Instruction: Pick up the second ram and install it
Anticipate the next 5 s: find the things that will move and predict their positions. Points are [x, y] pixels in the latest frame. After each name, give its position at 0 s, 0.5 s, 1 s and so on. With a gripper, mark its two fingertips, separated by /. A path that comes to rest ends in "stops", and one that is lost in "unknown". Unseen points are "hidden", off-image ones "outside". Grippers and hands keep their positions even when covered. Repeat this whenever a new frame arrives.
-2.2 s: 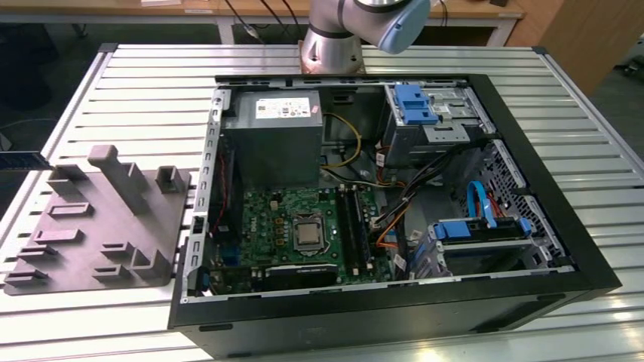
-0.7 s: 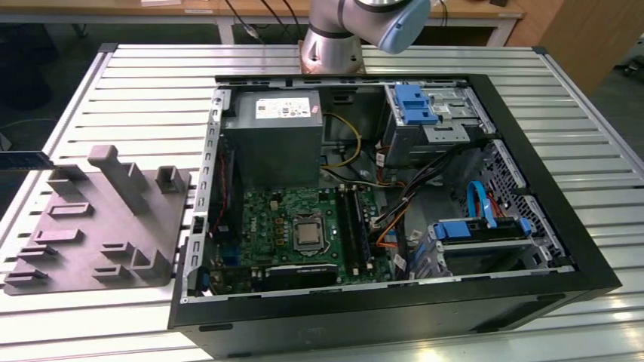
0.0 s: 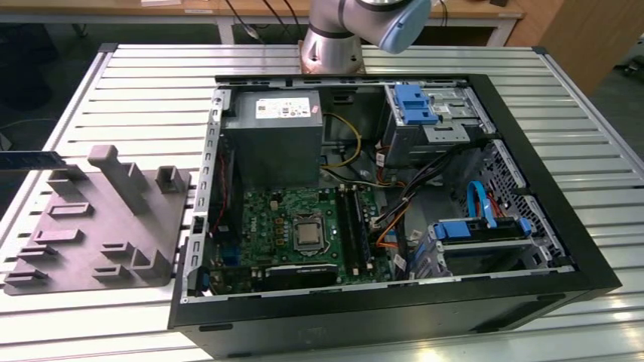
dark blue RAM stick: [0, 161] [4, 160] [10, 160] [17, 159] [24, 158] [31, 158] [40, 157] [50, 155] [60, 154] [72, 153] [85, 151]
gripper: outside outside [8, 170]/[7, 172] [18, 170]/[17, 171] [23, 169]/[23, 170] [29, 167]/[28, 169] [37, 166]/[36, 167] [47, 165]/[46, 166] [58, 163]/[57, 165] [70, 162]/[69, 163] [81, 160]/[81, 161]

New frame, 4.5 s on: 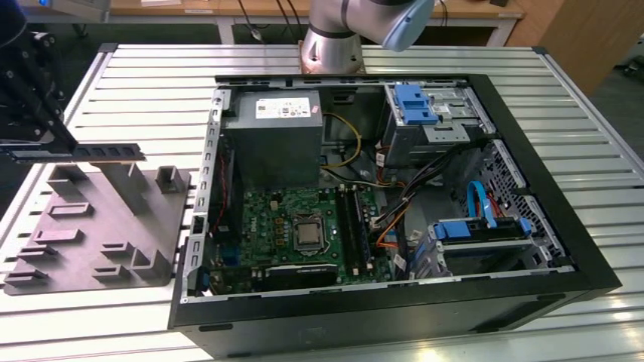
dark blue RAM stick: [72, 153] [85, 151] [96, 150] [109, 148] [121, 147] [133, 145] [144, 143] [155, 141] [167, 140] [182, 138] [198, 137]
gripper: [70, 162]/[69, 163] [81, 160]/[81, 161] [93, 158]/[93, 160] [106, 156]/[105, 158] [117, 155]/[117, 156] [128, 153]/[128, 154] [139, 150]/[138, 152] [151, 148]/[150, 149] [164, 146]/[164, 147] [178, 144]/[178, 146] [193, 143]/[193, 144]

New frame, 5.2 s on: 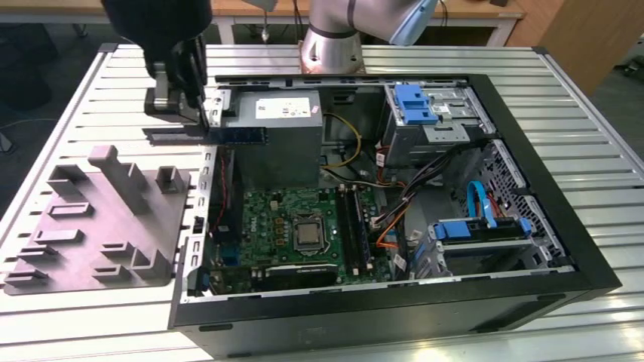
dark blue RAM stick: [205, 136] [219, 135] [235, 134] [251, 133] [266, 132] [282, 132] [298, 133] [310, 135] [315, 136] stops
gripper: [199, 142]/[199, 143] [216, 141]/[216, 142] [232, 139]/[231, 140] [248, 138]/[247, 139] [264, 137]/[264, 139] [280, 137]/[280, 138] [295, 137]/[295, 138] [307, 138]/[307, 139] [312, 139]/[312, 140] stops

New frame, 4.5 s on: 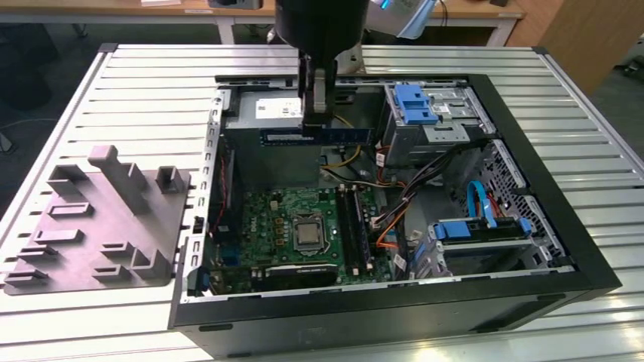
dark blue RAM stick: [316, 137] [317, 140] [317, 143] [318, 147] [319, 150] [321, 154] [323, 158] [326, 163] [327, 167] stops
gripper: [312, 140]/[312, 141] [312, 144]/[312, 145] [313, 147]/[313, 148] [314, 151]/[314, 152] [316, 155]/[316, 156] [318, 159]/[318, 160] [322, 163]/[322, 164] [324, 166]/[324, 167] [326, 170]/[326, 171] stops

